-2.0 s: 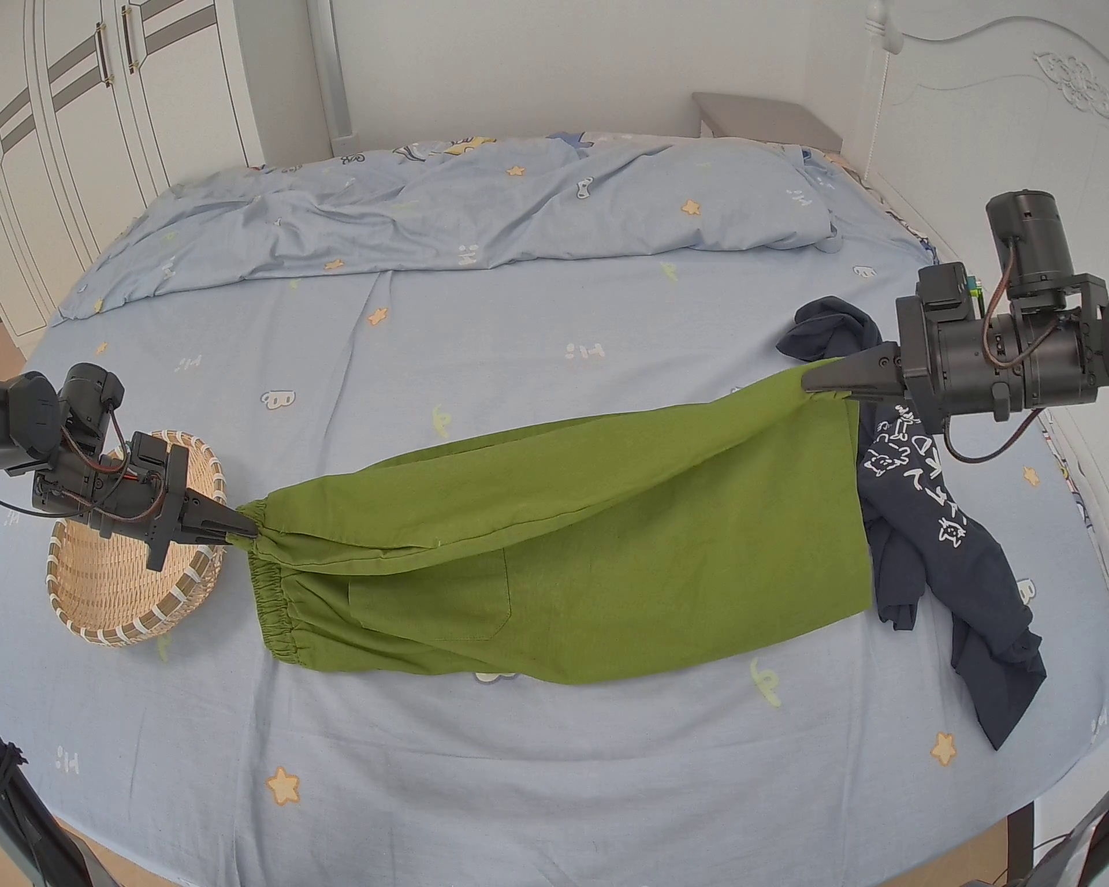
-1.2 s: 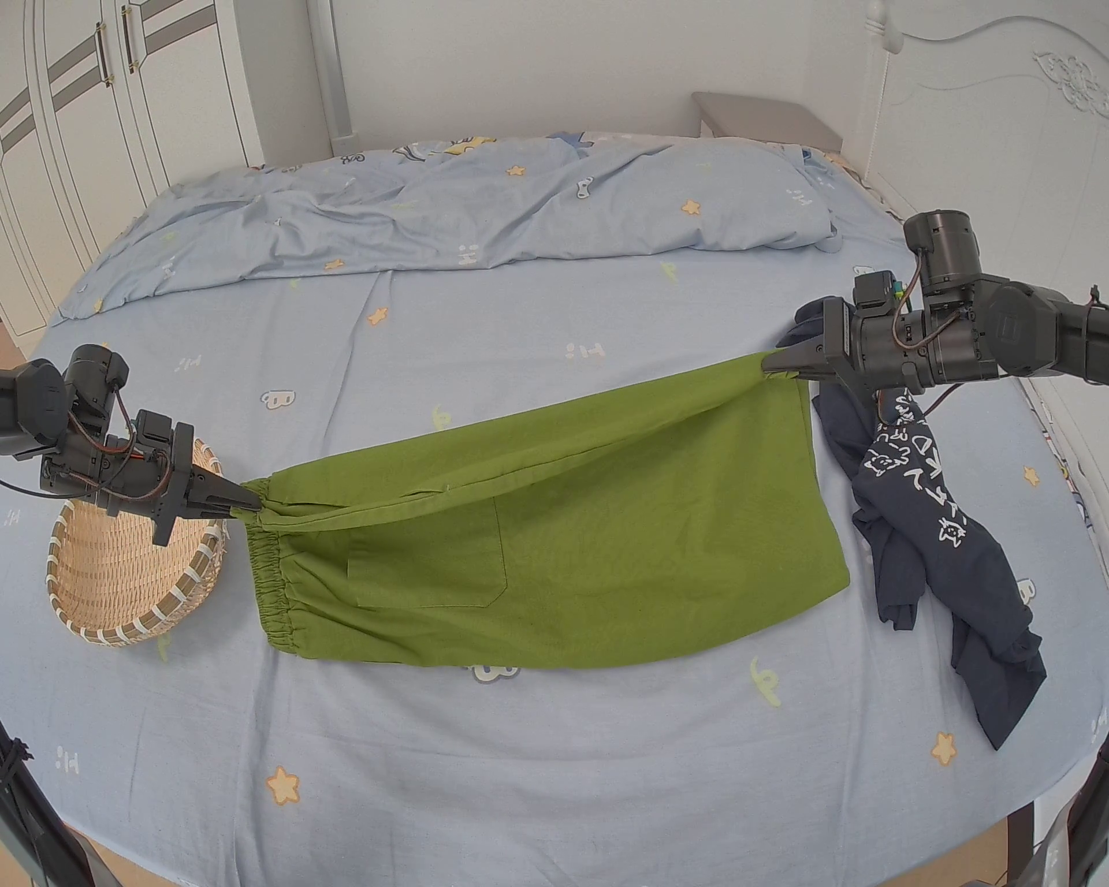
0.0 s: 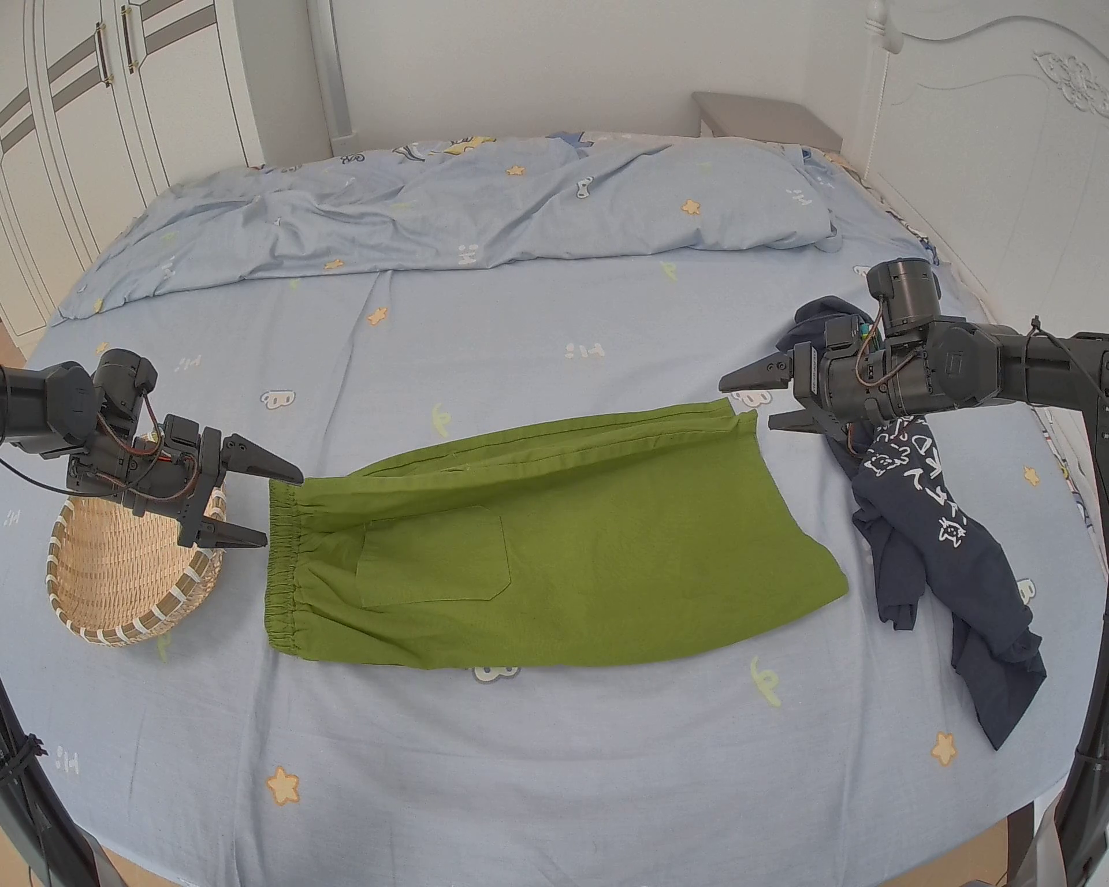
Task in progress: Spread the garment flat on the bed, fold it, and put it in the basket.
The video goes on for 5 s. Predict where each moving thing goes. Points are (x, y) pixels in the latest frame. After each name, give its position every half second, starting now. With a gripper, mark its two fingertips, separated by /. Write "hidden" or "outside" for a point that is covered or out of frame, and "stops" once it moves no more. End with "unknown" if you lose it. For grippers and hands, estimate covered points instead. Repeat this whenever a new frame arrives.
robot's left gripper: (261, 533)/(294, 473) (306, 490)/(338, 424) (308, 466)/(334, 399) (300, 476)/(326, 408) (272, 565)/(302, 515) (271, 585)/(309, 548) (298, 586)/(338, 551) (312, 573)/(342, 523) (316, 550)/(320, 542) (304, 534)/(309, 525) (302, 526)/(307, 517)
robot's right gripper: (718, 390)/(766, 424) (717, 406)/(765, 440) (735, 415)/(779, 450) (764, 431)/(804, 466) (781, 427)/(820, 462) (772, 438)/(812, 471) (767, 445)/(807, 476) (767, 446)/(808, 476) (770, 442)/(810, 473) (770, 446)/(812, 477) (776, 492)/(818, 517)

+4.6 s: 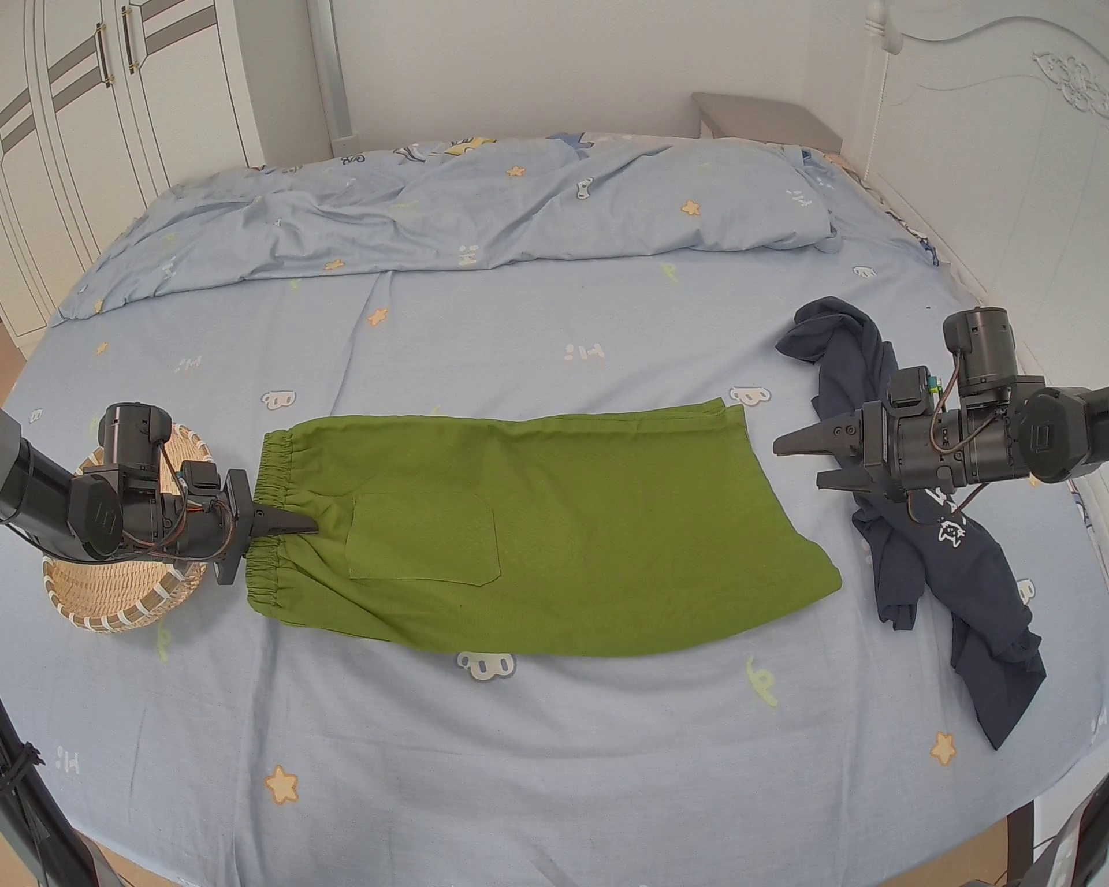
green shorts: (537, 528) (537, 528) (537, 528) (537, 528) (541, 535) (543, 579) (542, 646) (541, 714) (508, 707) (461, 693) (425, 683)
robot's left gripper: (303, 530)/(308, 520) (302, 526)/(307, 516) (304, 527)/(309, 517) (304, 528)/(309, 518) (303, 529)/(308, 519) (292, 579)/(298, 569) (275, 680)/(281, 674) (271, 721)/(277, 715) (237, 684)/(244, 679) (190, 634)/(198, 629) (150, 609)/(160, 605)
robot's right gripper: (772, 451)/(813, 482) (774, 503)/(816, 528) (756, 543)/(796, 566) (761, 544)/(780, 565) (775, 558)/(778, 561) (821, 574)/(823, 577) (831, 709)/(833, 710) (812, 752)/(823, 751) (826, 706)/(849, 707) (851, 615)/(872, 619) (846, 618)/(869, 619)

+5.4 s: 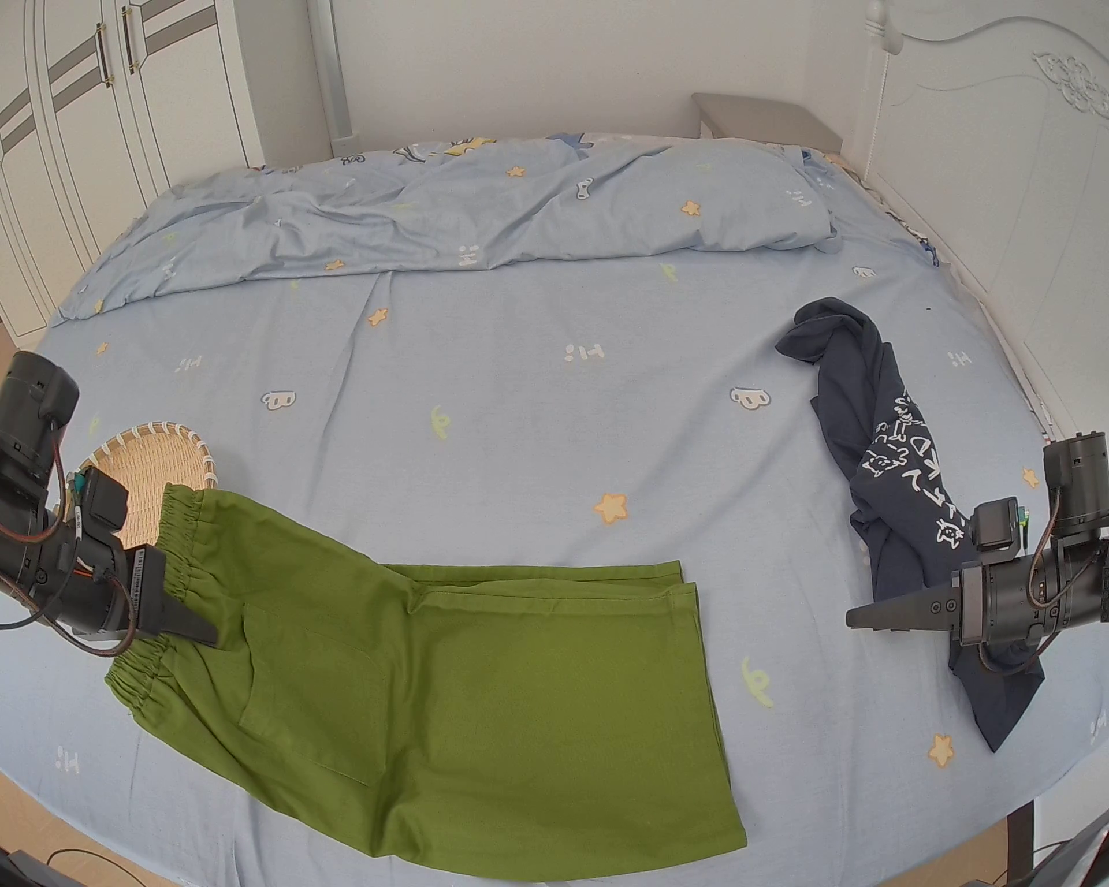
green shorts: (442, 691) (490, 698) (539, 704) (561, 715) (564, 721) (565, 721) (565, 721) (565, 721) (566, 718) (554, 696) (492, 638)
robot's left gripper: (197, 626)/(209, 624) (322, 610)/(339, 612) (511, 657)/(534, 661) (581, 674)/(627, 682) (627, 646)/(766, 640) (460, 615)/(540, 572) (370, 685)/(413, 665) (429, 734)/(478, 717) (476, 736)/(528, 705) (493, 692)/(498, 688) (435, 610)/(439, 604)
robot's right gripper: (845, 621)/(867, 621) (843, 625)/(867, 625) (832, 636)/(859, 635) (826, 641)/(854, 641) (823, 645)/(852, 645) (823, 647)/(851, 645) (829, 649)/(854, 643) stops

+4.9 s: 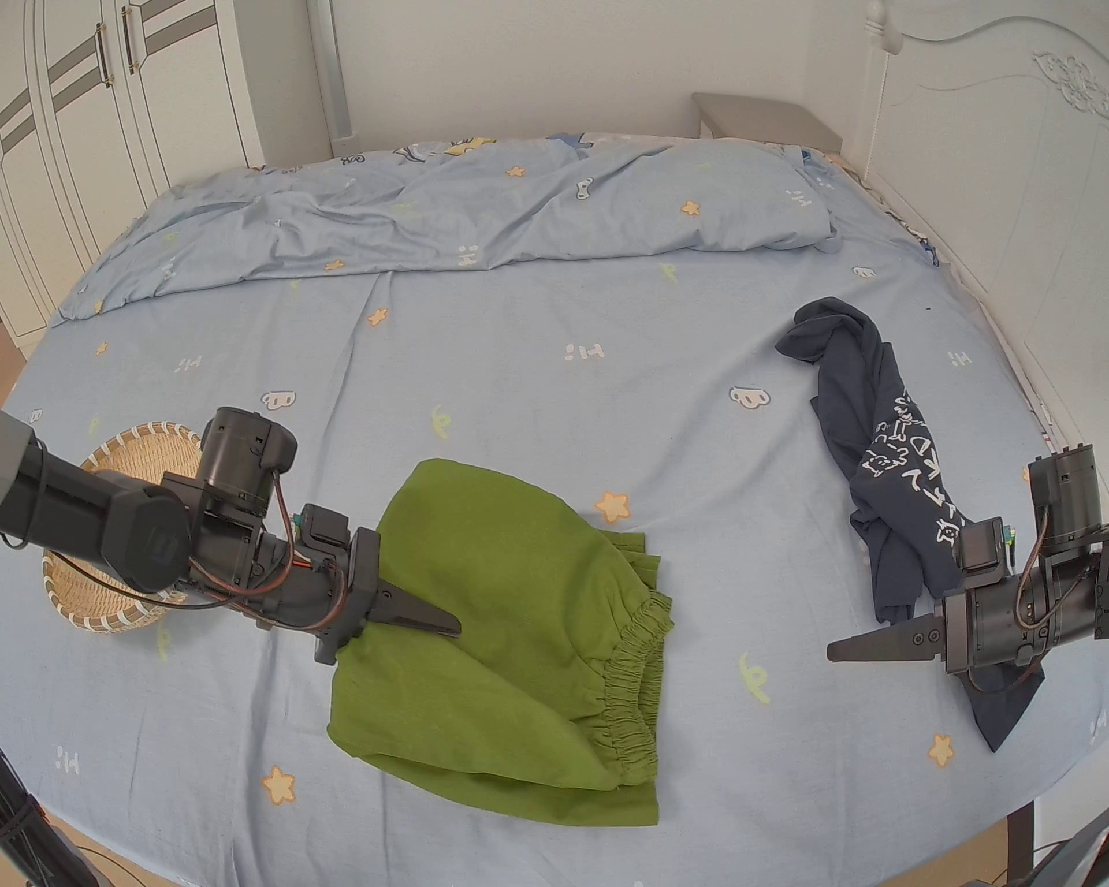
green shorts: (499, 646) (464, 603) (463, 599) (444, 579) (399, 495) (288, 432) (259, 493) (257, 530) (267, 535) stops
woven wicker basket: (132, 527) (144, 534) (194, 542) (248, 553) (252, 560) (253, 561) (252, 559) (250, 564) (258, 565) stops
robot's left gripper: (446, 623)/(451, 617) (417, 572)/(421, 566) (415, 572)/(420, 566) (409, 546)/(414, 542) (380, 429)/(385, 426) (227, 335)/(230, 330) (184, 486)/(186, 481) (198, 570)/(201, 565) (233, 584)/(237, 579) (220, 609)/(259, 560) (157, 589)/(215, 539)
robot's right gripper: (826, 654)/(853, 647) (821, 662)/(849, 652) (820, 663)/(848, 653) (818, 671)/(846, 659) (817, 673)/(848, 659) (816, 675)/(848, 660) (811, 693)/(841, 670) stops

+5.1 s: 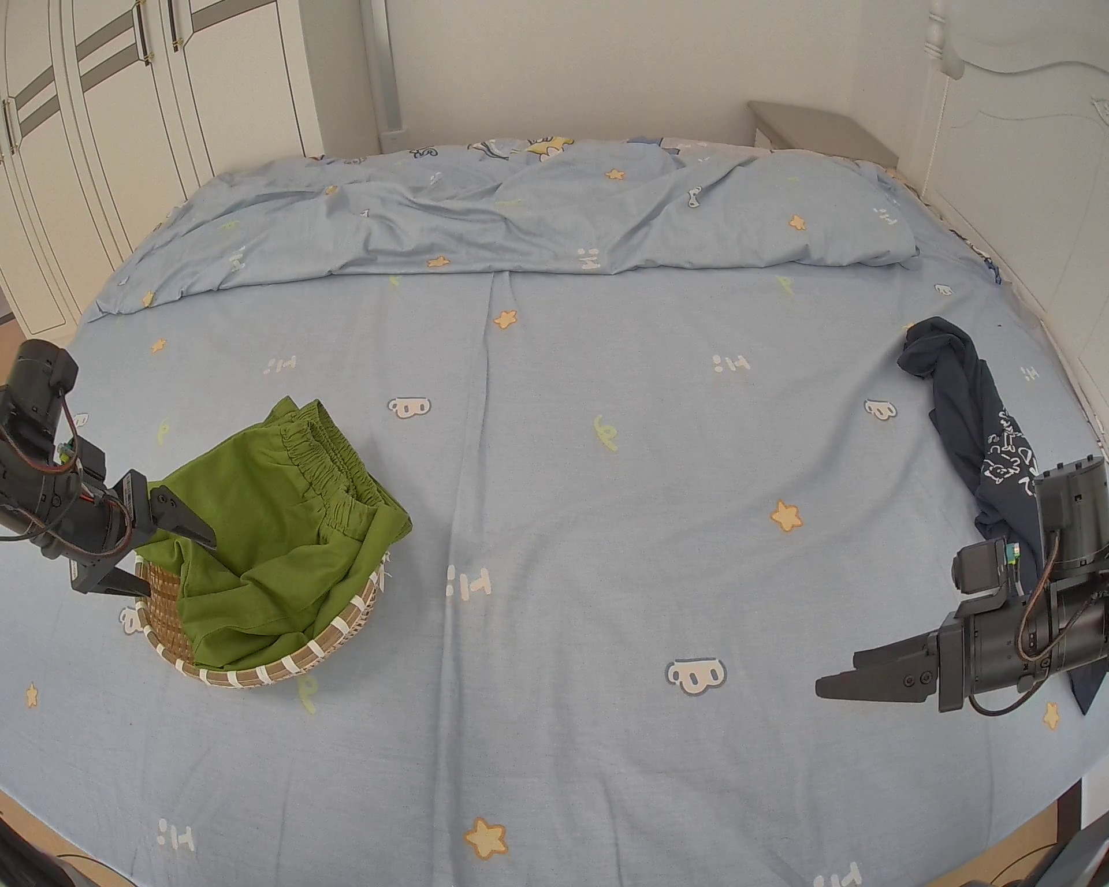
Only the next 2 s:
robot's left gripper: (148, 583)/(209, 534) (83, 606)/(148, 562) (21, 764)/(46, 750) (40, 769)/(75, 773) (48, 741)/(128, 789)
robot's right gripper: (814, 691)/(849, 663) (917, 693)/(953, 637) (997, 799)/(1035, 730) (1000, 821)/(1044, 757) (1039, 752)/(1085, 711)

